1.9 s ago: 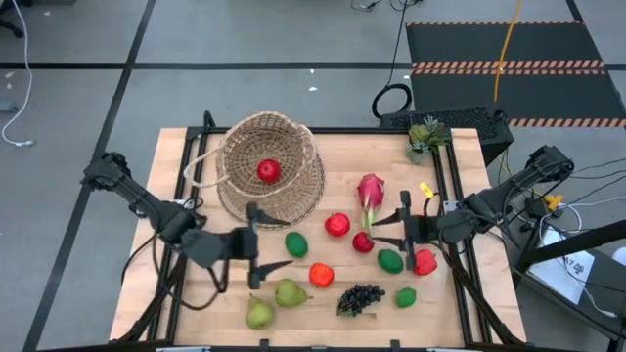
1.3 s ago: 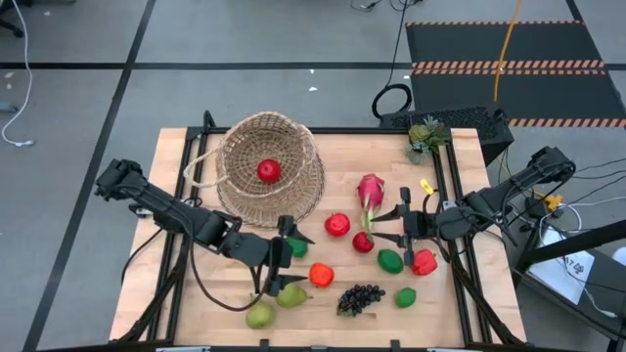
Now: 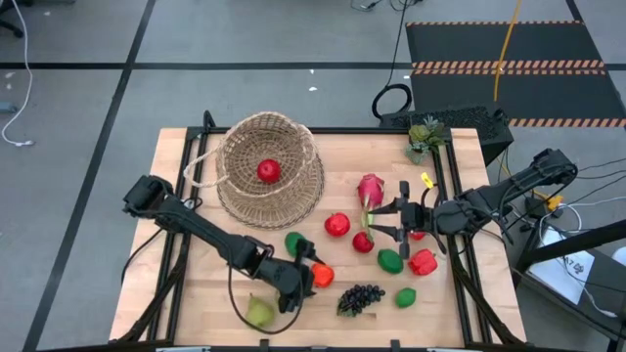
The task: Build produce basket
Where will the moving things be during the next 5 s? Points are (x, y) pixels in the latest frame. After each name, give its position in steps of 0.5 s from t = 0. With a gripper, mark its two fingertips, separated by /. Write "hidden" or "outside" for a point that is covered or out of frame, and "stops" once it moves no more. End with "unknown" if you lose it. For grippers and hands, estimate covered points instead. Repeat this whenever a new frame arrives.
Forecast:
orange-red apple: (321, 275) (321, 275) (321, 275) (321, 275) (322, 276) (323, 276) (322, 279) (319, 287) (317, 295) (315, 300) (316, 301)
robot's left gripper: (324, 264)/(315, 292) (321, 266)/(314, 295) (324, 264)/(316, 292) (323, 264)/(314, 290) (324, 261)/(316, 287) (324, 262)/(315, 287) (324, 265)/(316, 286) (319, 250)/(312, 272) (315, 277)/(308, 299) (316, 288)/(309, 316) (318, 289)/(313, 317)

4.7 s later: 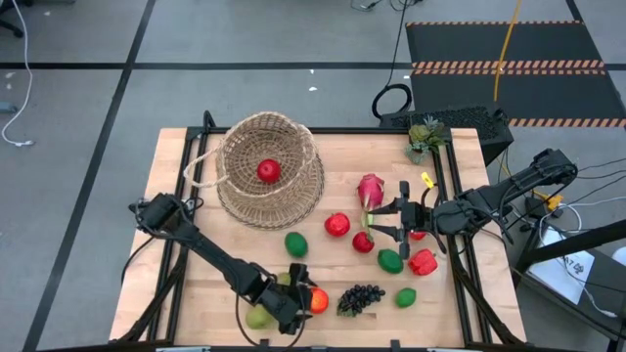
orange-red apple: (316, 300) (316, 302) (316, 302) (311, 280) (308, 264) (309, 259) (310, 254) (310, 253) (310, 253) (312, 248) (317, 238)
robot's left gripper: (316, 286)/(311, 315) (320, 288)/(314, 316) (319, 290)/(313, 314) (317, 272)/(310, 296) (313, 248)/(305, 268) (316, 251)/(305, 260) (316, 252)/(305, 260) (316, 252)/(305, 260) (316, 251)/(305, 262) (315, 241)/(309, 262) (316, 227)/(319, 254)

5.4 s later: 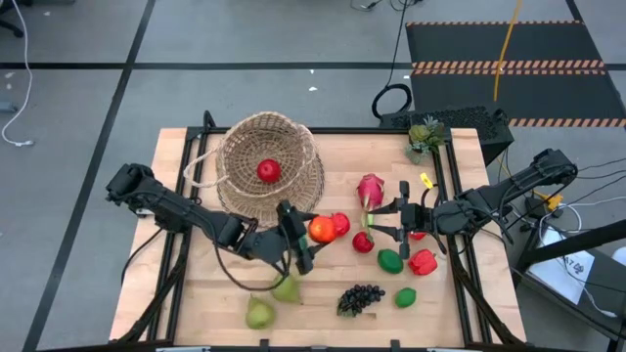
orange-red apple: (322, 230) (324, 228) (323, 228) (309, 210) (284, 171) (272, 148) (276, 150) (278, 154) (278, 156) (276, 164) (276, 175)
robot's left gripper: (319, 215)/(329, 240) (323, 218)/(333, 240) (323, 218)/(333, 241) (304, 195)/(314, 219) (278, 159)/(293, 179) (263, 138)/(281, 155) (268, 144)/(285, 159) (266, 150)/(283, 165) (269, 153)/(286, 166) stops

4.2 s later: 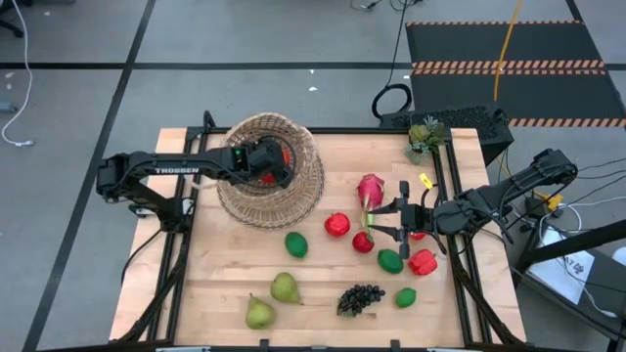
orange-red apple: (278, 156) (276, 168) (278, 178) (281, 183) stops
dark red apple: (269, 172) hidden hidden (239, 170) stops
robot's left gripper: (270, 153)/(287, 166) (271, 151)/(290, 166) (272, 151)/(290, 167) (265, 156)/(281, 177) (262, 165)/(274, 192) (264, 174)/(272, 203) stops
robot's right gripper: (368, 224)/(368, 213) (368, 224)/(368, 213) (368, 224)/(368, 213) (366, 224)/(367, 213) (345, 231)/(347, 214) (327, 240)/(333, 215) (330, 238)/(339, 213) (334, 233)/(343, 209) (330, 227)/(342, 209) (330, 227)/(344, 210) (329, 235)/(341, 218)

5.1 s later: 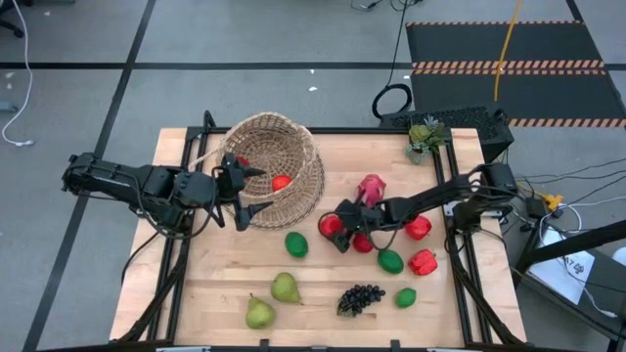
robot's left gripper: (265, 173)/(273, 202) (265, 173)/(273, 202) (265, 173)/(273, 202) (271, 182)/(278, 212) (291, 202)/(291, 235) (309, 216)/(307, 250) (314, 215)/(312, 250) (320, 217)/(319, 251) (320, 223)/(320, 242) (318, 226)/(319, 236) (318, 225)/(319, 235)
robot's right gripper: (326, 236)/(338, 220) (325, 233)/(335, 217) (324, 232)/(332, 216) (328, 244)/(328, 220) (326, 255)/(321, 229) (323, 246)/(322, 219) stops

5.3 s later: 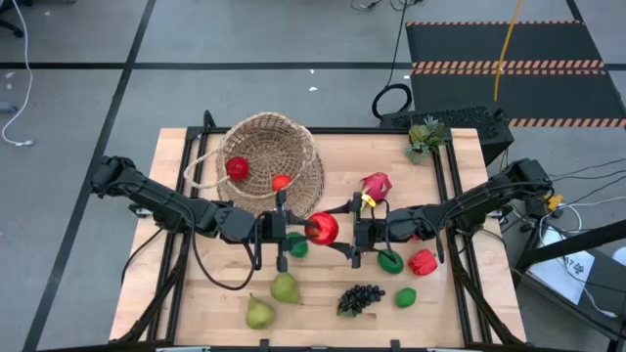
bright red apple: (322, 229) (322, 230) (320, 230) (306, 230) (284, 230) (277, 231) (279, 232) (280, 233) (281, 234) (284, 234) (287, 231)
robot's left gripper: (318, 225)/(319, 234) (318, 228)/(318, 230) (318, 230)/(318, 231) (305, 231)/(305, 231) (275, 226)/(275, 227) (272, 235)/(272, 235) (277, 243)/(277, 244) (277, 244)/(277, 244) (277, 244)/(277, 245) (279, 242)/(279, 243) (283, 226)/(283, 226)

